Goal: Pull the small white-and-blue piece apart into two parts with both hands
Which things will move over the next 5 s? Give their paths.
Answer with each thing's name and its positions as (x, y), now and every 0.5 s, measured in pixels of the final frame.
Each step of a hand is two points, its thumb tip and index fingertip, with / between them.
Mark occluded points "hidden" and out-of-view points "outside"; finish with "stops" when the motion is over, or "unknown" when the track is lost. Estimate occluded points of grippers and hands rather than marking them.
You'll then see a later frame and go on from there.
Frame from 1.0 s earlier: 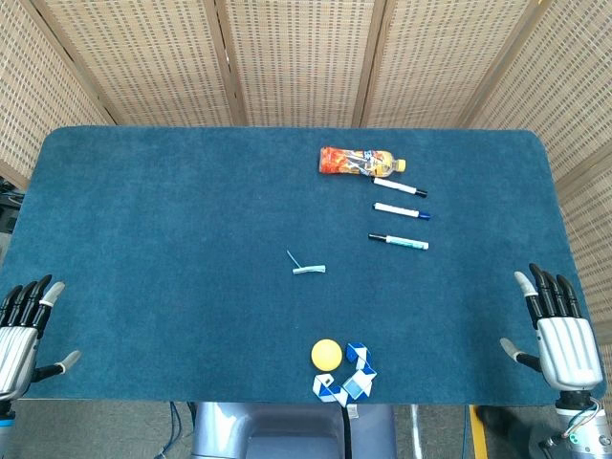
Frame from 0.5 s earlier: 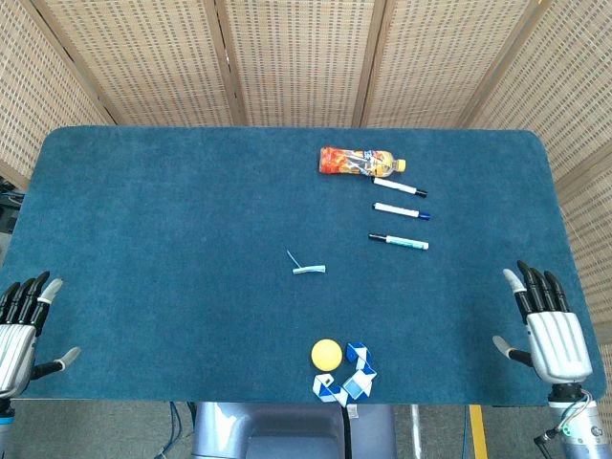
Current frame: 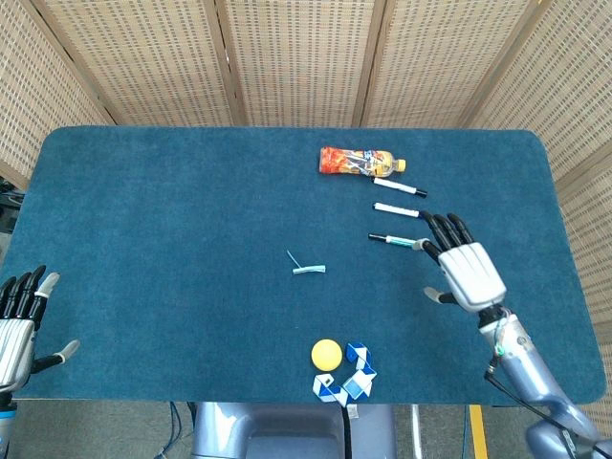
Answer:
small white-and-blue paper pad: (309, 270) (309, 270) (309, 270) (309, 270) (309, 270) (309, 269) (307, 268) (302, 268) (301, 268) (291, 271) (285, 272)
thin light-blue paper strip: (294, 259) (294, 259) (294, 259) (294, 259) (294, 259) (293, 259) (290, 260) (285, 261) (284, 260) (274, 262) (269, 263)
left robot hand: (77, 342)/(57, 274) (77, 337)/(55, 269) (75, 334)/(53, 267) (73, 333)/(51, 265) (72, 332)/(49, 264) (72, 332)/(49, 264) (75, 327)/(53, 260) (100, 297)/(90, 234) (180, 262)/(192, 214) (234, 265)/(246, 229) (259, 268)/(269, 242)
right robot hand: (426, 290)/(414, 247) (364, 271)/(358, 242) (327, 271)/(323, 253) (318, 272)/(312, 259) (316, 273)/(310, 264) (315, 272)/(311, 265) (314, 269)/(309, 263) (310, 268)/(306, 262) (309, 268)/(306, 262) (300, 270)/(297, 264) (294, 271)/(291, 266)

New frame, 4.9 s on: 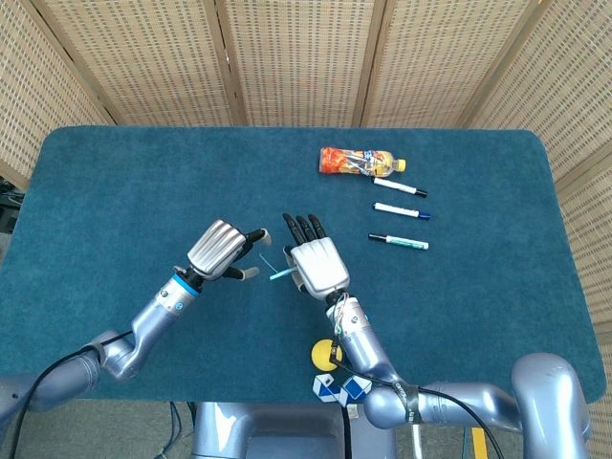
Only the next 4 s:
small white-and-blue paper pad: (285, 273) (287, 271) (288, 269) (289, 268) (290, 263) (310, 256) (312, 257) (302, 263) (302, 263)
thin light-blue paper strip: (269, 263) (270, 262) (271, 261) (271, 259) (269, 254) (209, 235) (180, 237) (181, 247) (181, 247)
left robot hand: (258, 270)/(269, 241) (265, 263)/(271, 247) (266, 260)/(269, 250) (265, 257)/(266, 252) (261, 253)/(262, 250) (198, 238)/(198, 232) (165, 239)/(163, 212) (124, 255)/(110, 188) (75, 290)/(41, 222)
right robot hand: (294, 272)/(291, 266) (295, 270)/(292, 264) (296, 269)/(293, 263) (297, 268)/(294, 262) (299, 266)/(296, 260) (318, 256)/(316, 251) (333, 265)/(324, 224) (381, 261)/(377, 197) (453, 276)/(462, 212)

